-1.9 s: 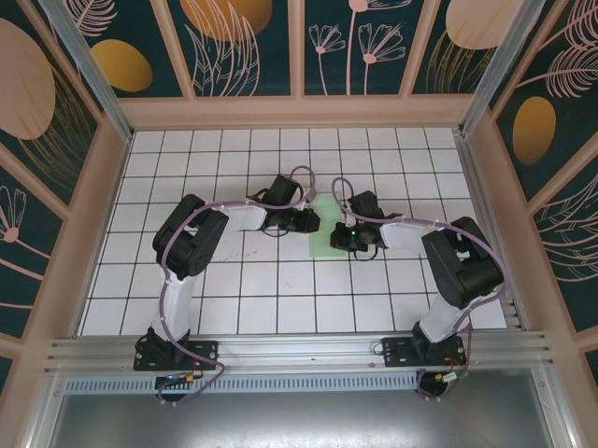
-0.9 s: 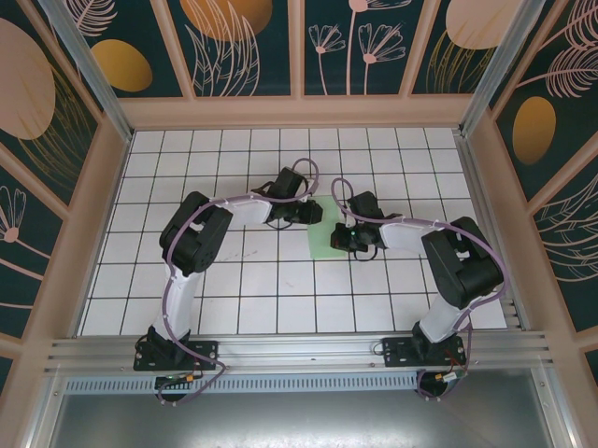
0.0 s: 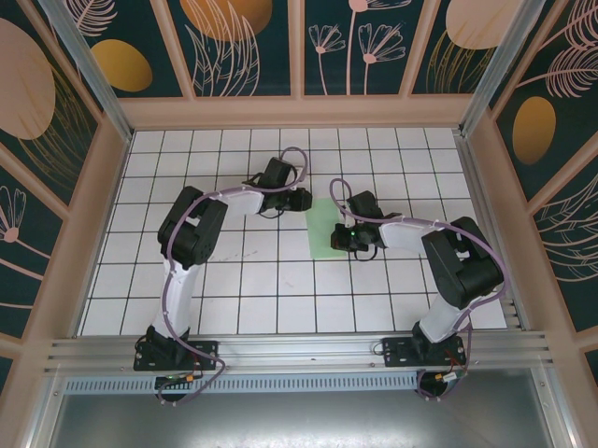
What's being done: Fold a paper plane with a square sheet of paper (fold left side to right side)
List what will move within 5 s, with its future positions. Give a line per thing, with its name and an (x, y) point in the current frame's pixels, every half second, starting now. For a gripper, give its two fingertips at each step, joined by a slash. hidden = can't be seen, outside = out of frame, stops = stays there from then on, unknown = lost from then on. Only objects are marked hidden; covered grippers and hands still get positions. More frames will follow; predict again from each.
robot's left gripper: (304, 202)/(309, 202) (292, 194)/(296, 194) (320, 222)/(323, 222) (317, 231)/(321, 231) (312, 220)/(316, 220) (299, 199)/(304, 198) (294, 205)/(301, 205) (311, 216)/(317, 215) stops
robot's right gripper: (334, 244)/(335, 244) (334, 244)/(335, 244) (334, 244)/(334, 244) (334, 244)/(334, 244) (334, 244)/(335, 244) (334, 245)/(335, 245) (333, 223)/(344, 225) (365, 219)/(384, 234) (362, 220)/(380, 234) (343, 221)/(356, 231) (343, 225)/(356, 234)

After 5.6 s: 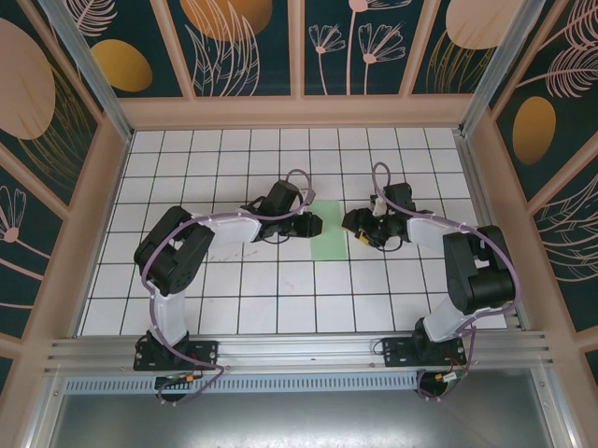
robot's right gripper: (343, 226)/(356, 235) (341, 229)/(354, 238) (335, 238)/(348, 246) (332, 240)/(346, 248) (333, 239)/(348, 246) (328, 242)/(343, 249) (329, 231)/(344, 238) (333, 205)/(350, 212) (327, 201)/(343, 206) (324, 202)/(339, 208) (327, 207)/(340, 211)

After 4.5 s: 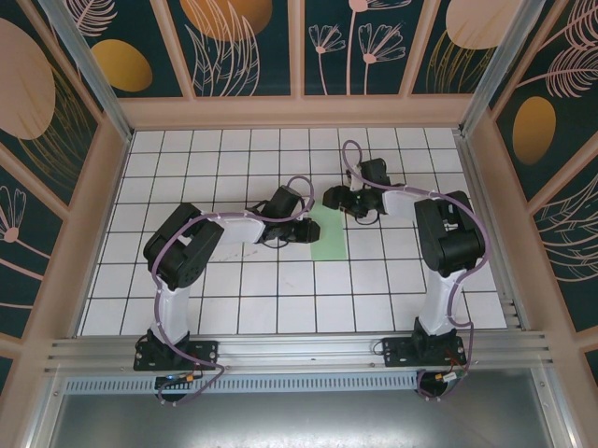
robot's left gripper: (312, 234)/(318, 234) (309, 228)/(320, 229) (302, 227)/(317, 233) (329, 244)/(346, 256) (332, 245)/(352, 260) (333, 250)/(342, 257) (338, 249)/(338, 249) (329, 246)/(330, 246) (325, 245)/(325, 245) (321, 246)/(321, 246) (319, 245)/(320, 246)
robot's right gripper: (324, 202)/(339, 208) (327, 207)/(340, 211) (331, 206)/(332, 206) (330, 208)/(330, 208) (330, 208)/(330, 208) (330, 208)/(330, 208) (329, 209)/(332, 210) (335, 185)/(350, 191) (346, 245)/(347, 245) (340, 257)/(341, 257) (341, 257)/(341, 257)

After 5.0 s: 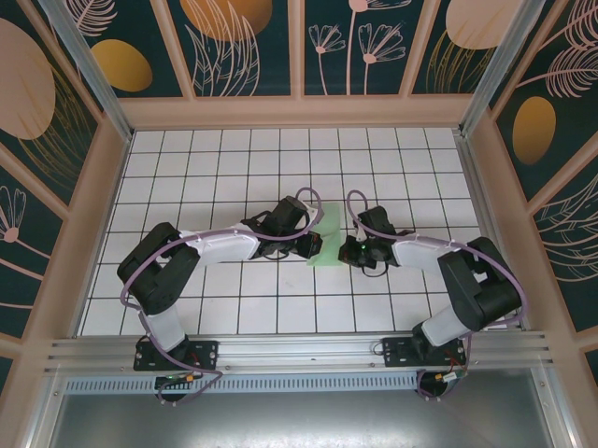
robot's left gripper: (319, 245)/(320, 246) (314, 244)/(315, 245) (310, 243)/(311, 244) (310, 243)/(311, 243) (309, 242)/(309, 242) (310, 242)/(311, 242) (311, 242)/(312, 242) (311, 242)/(312, 242) (311, 242)/(312, 242) (311, 242)/(312, 242) (305, 234)/(312, 237)
robot's right gripper: (341, 257)/(341, 257) (341, 257)/(341, 257) (341, 257)/(341, 257) (341, 257)/(341, 257) (341, 257)/(341, 257) (341, 257)/(341, 257) (344, 241)/(344, 241) (323, 232)/(323, 232) (322, 238)/(322, 239) stops

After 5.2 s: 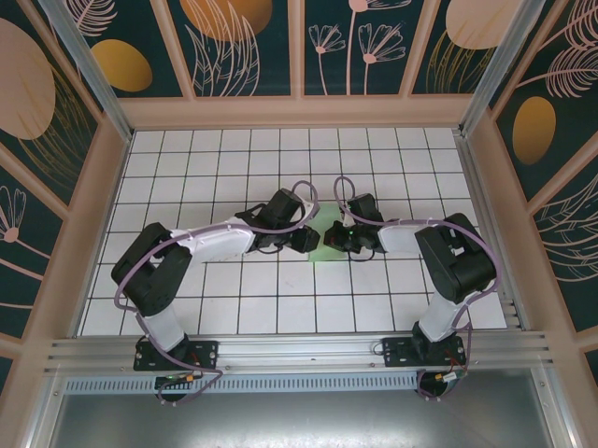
robot's left gripper: (310, 238)/(317, 241) (318, 254)/(323, 255) (313, 260)/(318, 261) stops
robot's right gripper: (325, 241)/(325, 241) (325, 241)/(325, 241) (325, 241)/(325, 242) (325, 239)/(326, 240) (316, 248)/(316, 248) (319, 248)/(319, 249) (325, 243)/(326, 244) (335, 236)/(336, 236) (349, 222)/(349, 222) (329, 232)/(330, 232) (327, 237)/(327, 237)

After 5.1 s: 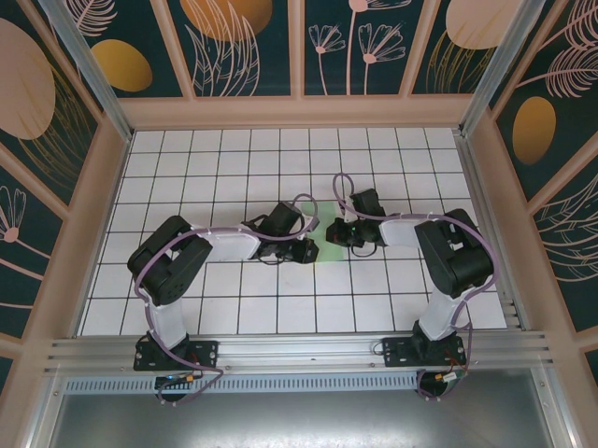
green folded paper: (323, 232) (323, 232) (323, 232) (323, 231) (322, 231) (322, 231) (322, 231) (320, 232) (319, 232) (319, 231) (320, 198)
robot's left gripper: (315, 255)/(317, 256) (319, 252)/(321, 253) (314, 258)/(316, 258) (308, 264)/(309, 265) (294, 245)/(301, 247) (303, 232)/(314, 233) (311, 230)/(312, 230) (306, 230)/(306, 231) (303, 231)/(304, 231) (297, 226)/(304, 227) (274, 203)/(294, 206)
robot's right gripper: (327, 237)/(327, 238) (327, 238)/(328, 238) (327, 238)/(328, 238) (327, 238)/(327, 238) (327, 225)/(333, 227) (351, 220)/(369, 228) (345, 223)/(362, 231) (327, 229)/(340, 236) (319, 231)/(331, 238) (319, 230)/(319, 230) (329, 197)/(330, 198)

